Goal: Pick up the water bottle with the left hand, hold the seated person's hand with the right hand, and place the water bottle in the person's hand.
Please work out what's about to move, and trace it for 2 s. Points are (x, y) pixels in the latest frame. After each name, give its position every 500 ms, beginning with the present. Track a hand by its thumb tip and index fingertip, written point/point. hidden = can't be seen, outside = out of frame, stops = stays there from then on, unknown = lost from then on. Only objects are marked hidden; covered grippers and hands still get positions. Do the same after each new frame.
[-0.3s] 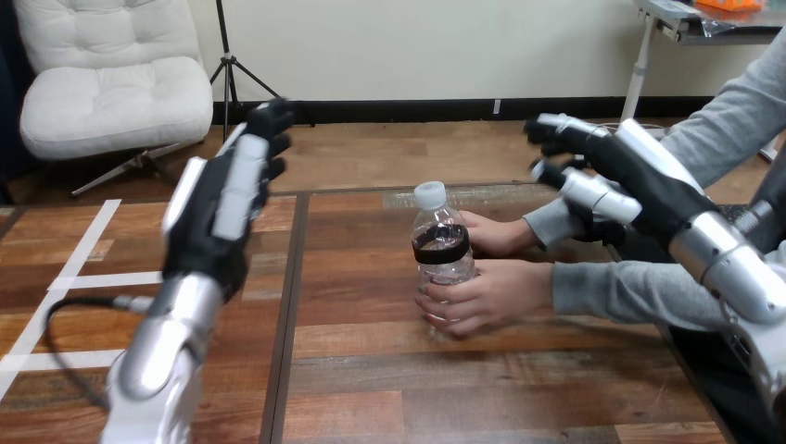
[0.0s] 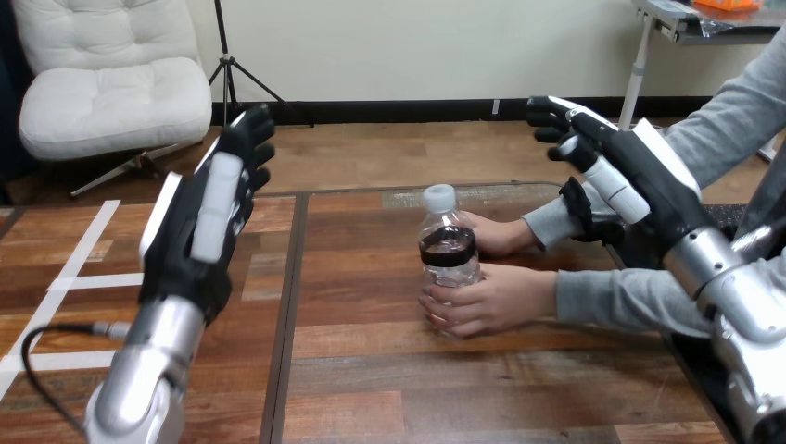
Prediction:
clear water bottle with black band: (450, 262) (462, 261) stops
left robot hand: (232, 136)/(262, 109) (213, 175)/(244, 146) (192, 211)/(224, 182) (186, 230)/(217, 198) (205, 226)/(235, 187)
right robot hand: (554, 153)/(532, 103) (587, 149)/(513, 113) (600, 171)/(503, 139) (599, 207)/(497, 170) (598, 237)/(491, 193)
person's left hand: (474, 269)/(424, 288) (485, 274)/(432, 288) stops
person's right hand: (458, 216)/(435, 238) (469, 220)/(436, 237) stops

